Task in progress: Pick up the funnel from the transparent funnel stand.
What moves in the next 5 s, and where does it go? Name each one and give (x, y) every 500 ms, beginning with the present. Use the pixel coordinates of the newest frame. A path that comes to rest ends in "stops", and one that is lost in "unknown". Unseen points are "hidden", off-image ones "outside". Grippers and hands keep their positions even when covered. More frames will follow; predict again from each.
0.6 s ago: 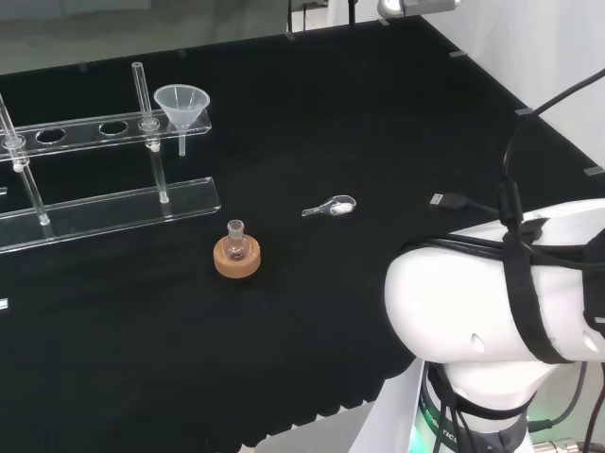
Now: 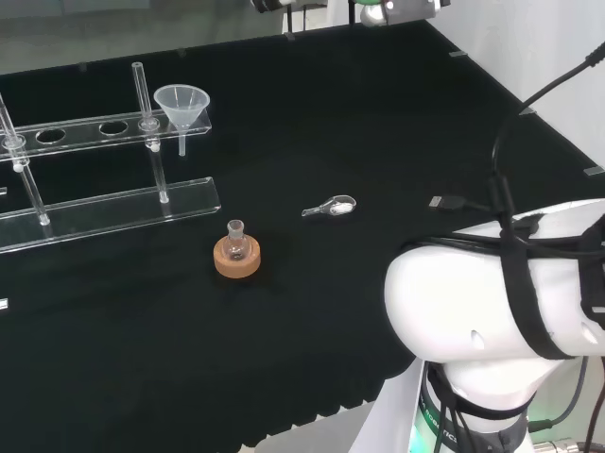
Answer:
robot's hand: outside outside outside outside (198, 20) (189, 34) (171, 33) (167, 41) (155, 48) (143, 60) (146, 82)

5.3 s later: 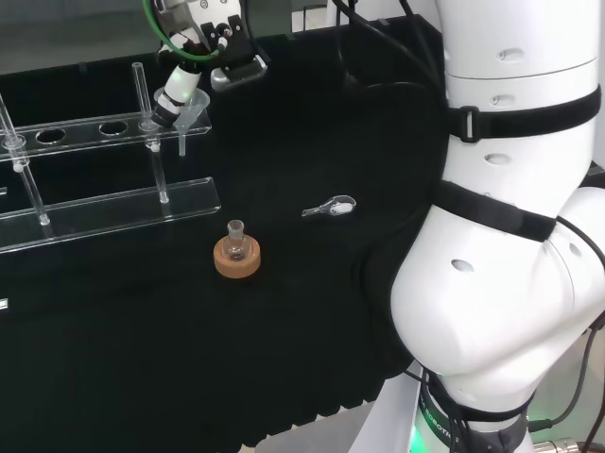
translucent plastic funnel: (182, 109) (182, 109) (182, 109) (182, 109) (182, 109) (182, 109) (180, 109) (180, 96) (179, 76) (176, 53) (177, 42)
robot's hand: (147, 87) (146, 86) (152, 96) (162, 103) (172, 108) (175, 111) (173, 111) (174, 101) (177, 91) (173, 63) (175, 54)

